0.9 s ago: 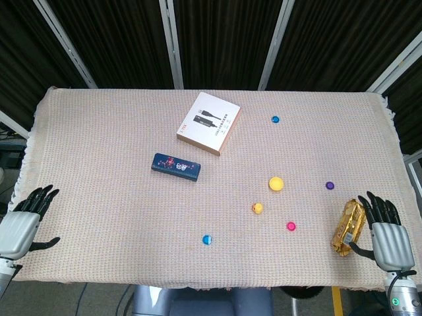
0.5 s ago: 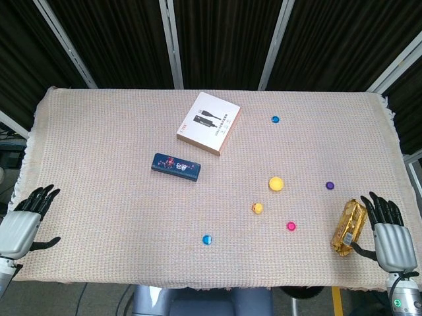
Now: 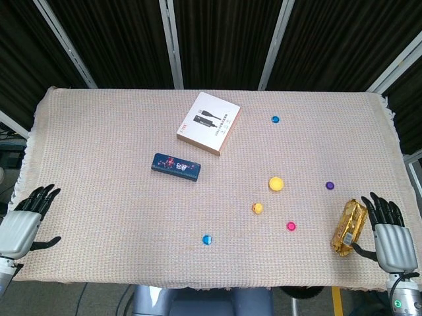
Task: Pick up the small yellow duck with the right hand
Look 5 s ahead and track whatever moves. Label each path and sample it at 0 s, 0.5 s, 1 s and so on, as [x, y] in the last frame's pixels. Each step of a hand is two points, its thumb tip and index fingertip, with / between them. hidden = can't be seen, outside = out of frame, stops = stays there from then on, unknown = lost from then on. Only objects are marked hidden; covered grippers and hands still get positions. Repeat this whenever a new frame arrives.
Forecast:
right robot hand: [353, 244]/[362, 197] [349, 242]/[359, 196] [337, 230]/[342, 188] [302, 226]/[301, 186] [275, 224]/[271, 189] [262, 222]/[258, 193] [258, 219]/[255, 195] [258, 218]/[257, 198] [259, 216]/[260, 203] [258, 216]/[257, 204] [260, 209]/[260, 196]

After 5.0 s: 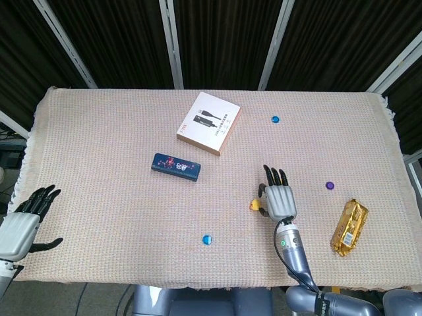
small yellow duck: [255, 205] [255, 208] [255, 209] [255, 210] [258, 205] [262, 191] [267, 185] [270, 184] [272, 184] [276, 184] [278, 183]
right robot hand: [260, 209]/[260, 196] [259, 213]/[258, 200] [256, 216]/[255, 201] [256, 216]/[255, 203] [258, 211]/[258, 199] [262, 197]/[262, 185] [266, 190]/[266, 179] [269, 190]/[269, 178] [272, 190]/[271, 178] [275, 190]/[275, 177] [277, 192]/[276, 174]

